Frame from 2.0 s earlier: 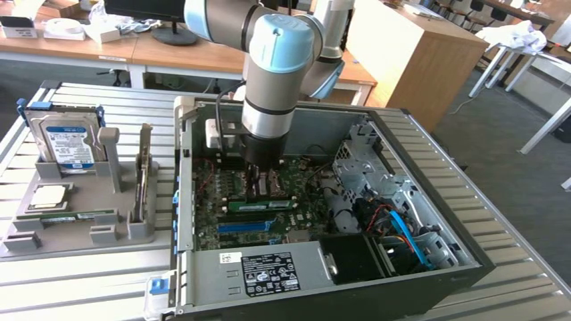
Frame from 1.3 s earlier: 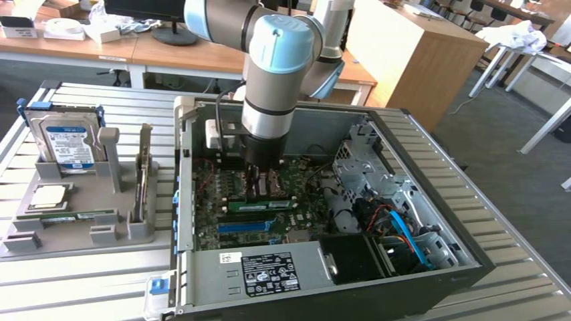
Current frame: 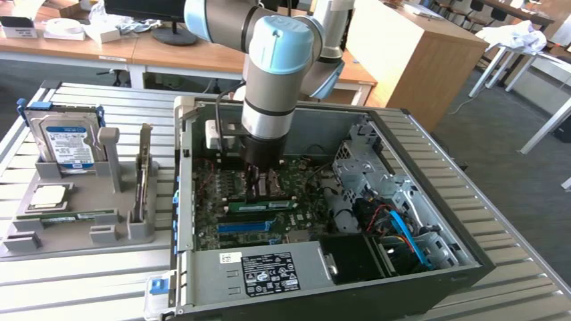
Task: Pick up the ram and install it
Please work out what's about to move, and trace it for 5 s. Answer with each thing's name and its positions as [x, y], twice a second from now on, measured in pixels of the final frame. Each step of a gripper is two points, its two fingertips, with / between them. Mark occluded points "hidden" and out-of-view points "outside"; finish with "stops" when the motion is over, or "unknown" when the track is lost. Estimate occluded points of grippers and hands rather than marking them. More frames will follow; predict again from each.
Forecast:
gripper: [250, 203]/[250, 203] [250, 204]/[250, 204] [250, 204]/[250, 204] [250, 202]/[250, 203] [251, 200]/[251, 200] [251, 196]/[251, 196] [252, 191]/[253, 191] [254, 187]/[254, 187] [255, 181]/[255, 181] [256, 175]/[256, 175] [257, 170]/[257, 170]

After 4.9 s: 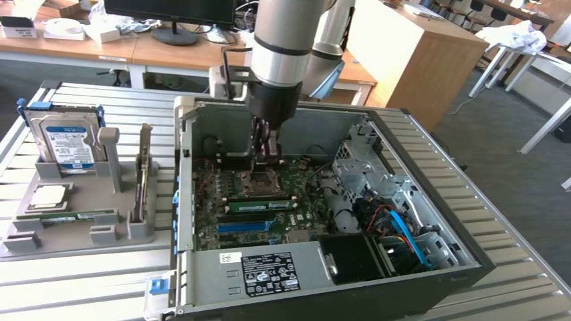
gripper: [257, 171]/[257, 171] [258, 168]/[258, 168] [258, 167]/[258, 167] [258, 167]/[258, 167] [262, 167]/[262, 167] [267, 167]/[267, 167] [273, 167]/[273, 167] [277, 167]/[277, 167] stops

